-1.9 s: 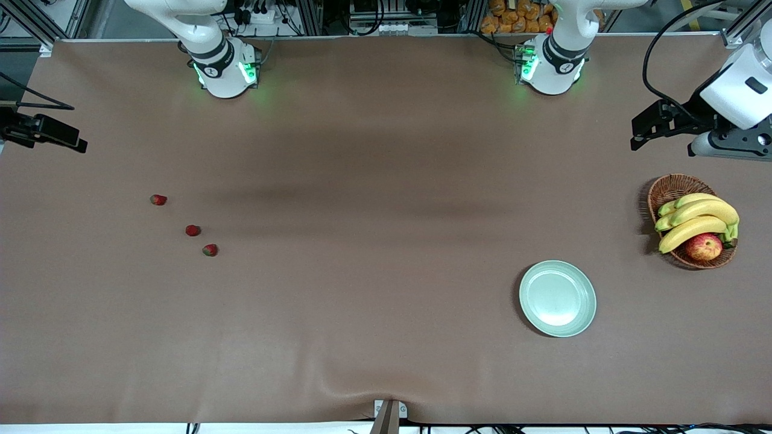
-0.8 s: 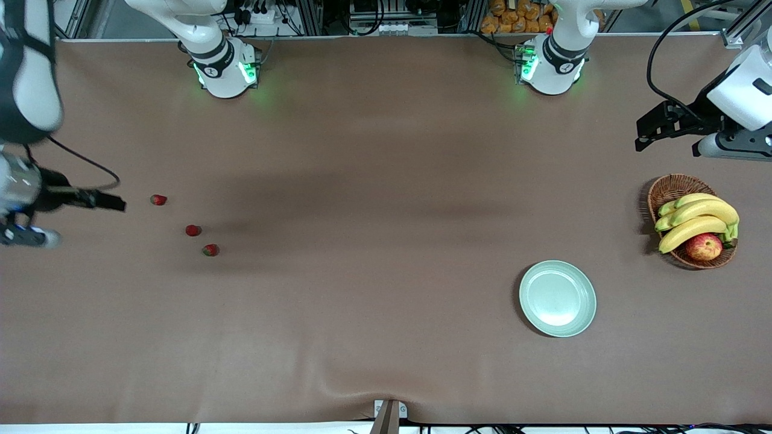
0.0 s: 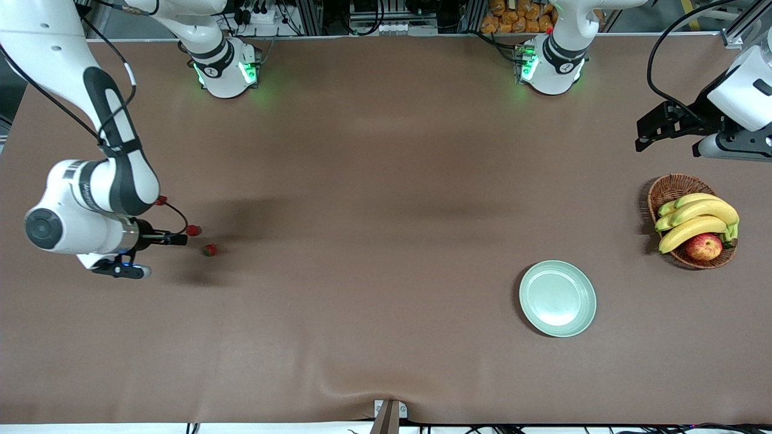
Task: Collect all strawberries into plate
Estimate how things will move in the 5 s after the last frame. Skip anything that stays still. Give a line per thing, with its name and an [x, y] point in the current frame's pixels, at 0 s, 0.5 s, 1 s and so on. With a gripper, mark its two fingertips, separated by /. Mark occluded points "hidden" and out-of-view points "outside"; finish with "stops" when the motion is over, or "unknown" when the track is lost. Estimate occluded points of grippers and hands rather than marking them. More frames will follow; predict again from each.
red strawberry: [193, 230] [193, 230] [193, 230] [193, 230] hidden hidden [321, 235] [358, 225] stops
robot's left gripper: [639, 148]/[691, 152] [639, 148]/[691, 152] [639, 148]/[691, 152] [639, 148]/[691, 152] [639, 148]/[692, 152] [640, 148]/[692, 152] [640, 148]/[692, 152] [646, 150]/[700, 153] [642, 152]/[696, 155] [606, 187]/[652, 185] [508, 215]/[549, 214]
robot's right gripper: [152, 235]/[183, 239] [170, 230]/[200, 234] [175, 229]/[201, 232] [183, 228]/[200, 230] [179, 241]/[190, 242] [219, 260]/[231, 260] [318, 235]/[329, 236] [358, 220]/[368, 220] [358, 221]/[368, 221] [351, 227]/[373, 227] [312, 253]/[343, 258]

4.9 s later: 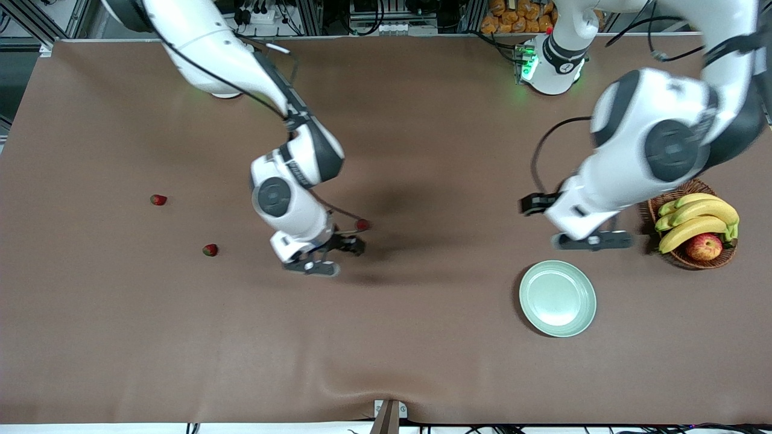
robot's left gripper: [527, 212]/[569, 211] [429, 223]/[465, 220] [364, 216]/[396, 214] [349, 226]/[380, 226] [346, 224]/[376, 224] [350, 225]/[372, 225] [357, 226]/[368, 225] [392, 255]/[404, 251] [461, 285]/[472, 277] [544, 300]/[551, 290] [578, 305]/[583, 294]
robot's right gripper: [325, 249]/[357, 252] [251, 258]/[282, 264] [189, 258]/[221, 263] [178, 255]/[211, 259] [180, 253]/[211, 257] [185, 252]/[215, 254] [192, 251]/[216, 253] [199, 251]/[214, 252] [203, 251]/[212, 252] [211, 268]/[222, 268] [298, 251]/[307, 253]

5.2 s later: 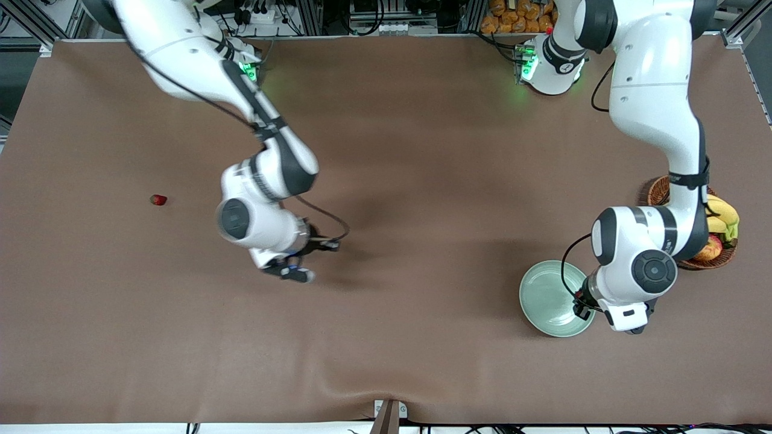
robot's left gripper: [577, 303]/[582, 292] [576, 303]/[582, 289] [575, 316]/[588, 286] [527, 303]/[547, 275] [475, 285]/[499, 262] [413, 262]/[441, 245] [364, 249]/[393, 239] [351, 245]/[382, 241] [346, 242]/[377, 241] [349, 242]/[372, 242] [354, 243]/[366, 243]
robot's right gripper: [327, 245]/[337, 247] [356, 238]/[365, 239] [355, 239]/[364, 240] [345, 241]/[365, 245] [301, 254]/[329, 263] [211, 256]/[241, 261] [172, 240]/[203, 240] [134, 224]/[163, 220] [138, 213]/[166, 208] [137, 209]/[165, 205] [139, 202]/[167, 198]

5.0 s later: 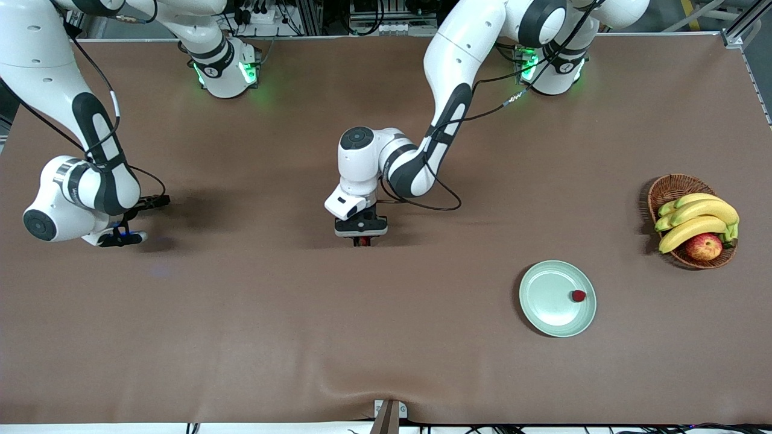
red strawberry: [362, 239] hidden hidden hidden hidden [557, 294] stops
red strawberry: [158, 200] [158, 200] [155, 204] [159, 220] [182, 245] [236, 247] [280, 243] [323, 239] [335, 243] [339, 248] [341, 251]
robot's left gripper: [355, 244]/[367, 243] [410, 280]/[421, 275] [524, 316]/[532, 305] [554, 312]/[560, 301] [555, 303]/[560, 292] [556, 310]/[566, 288] [535, 316]/[551, 286] [476, 297]/[497, 271] [438, 280]/[456, 253] [390, 276]/[401, 248] [355, 266]/[358, 238]
robot's right gripper: [140, 201]/[167, 198] [147, 199]/[166, 197] [152, 200]/[163, 198] [141, 219]/[152, 217] [179, 252]/[190, 249] [240, 247]/[250, 246] [299, 240]/[308, 239] [328, 240]/[338, 239] [321, 248]/[344, 247] [292, 262]/[318, 263] [189, 248]/[216, 248]

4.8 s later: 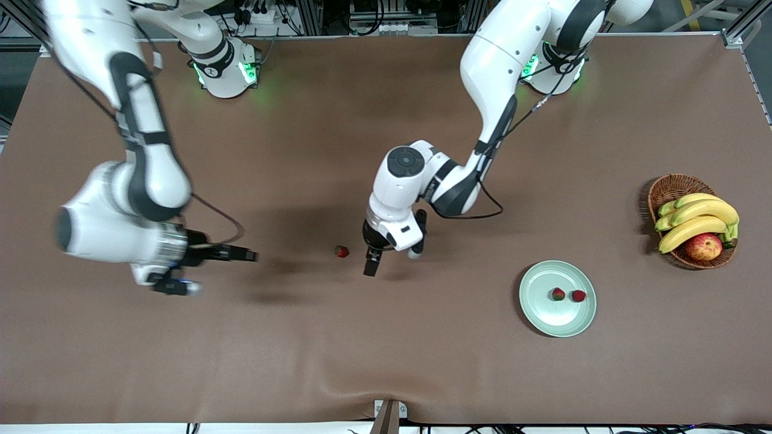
red strawberry: [341, 251] [341, 251] [341, 251] [341, 251] [341, 251] [341, 251] [341, 251] [341, 251] [341, 251] [341, 254] [372, 275]
robot's left gripper: [367, 273]/[372, 245] [338, 254]/[341, 227] [340, 256]/[337, 229] [353, 271]/[346, 243] [346, 267]/[341, 239] [346, 268]/[343, 241] [346, 264]/[343, 238] [340, 260]/[340, 234] [338, 254]/[338, 238] [337, 258]/[336, 248] [359, 278]/[356, 267]
robot's right gripper: [229, 255]/[254, 256] [124, 236]/[159, 234] [63, 188]/[104, 187] [87, 191]/[129, 190] [65, 181]/[109, 185] [46, 169]/[90, 174] [45, 169]/[88, 174] [45, 169]/[88, 174] [43, 168]/[87, 173] [40, 152]/[85, 157] [48, 151]/[92, 155]

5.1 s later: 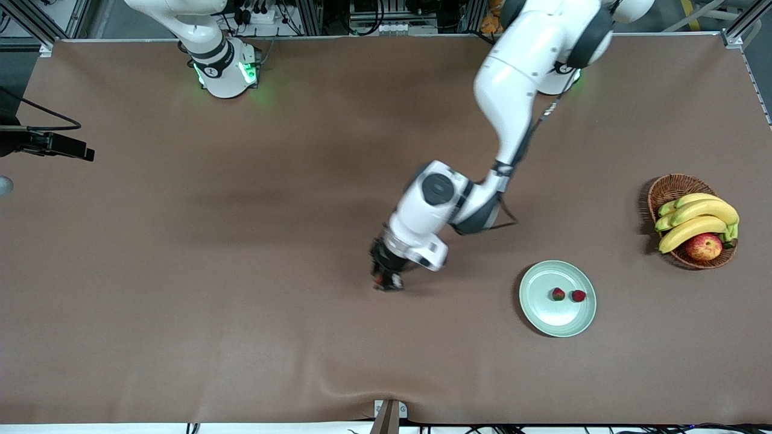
red strawberry: [381, 281] [478, 309] [518, 298] [534, 290] stops
robot's left gripper: [379, 289]/[374, 277] [490, 321]/[482, 310] [529, 307]/[520, 296] [542, 303]/[529, 289] [564, 311]/[543, 279] [601, 296]/[589, 257] [619, 250]/[630, 211] [634, 207]/[666, 181] [631, 169]/[678, 162] [624, 154]/[674, 157] [623, 154]/[674, 158]

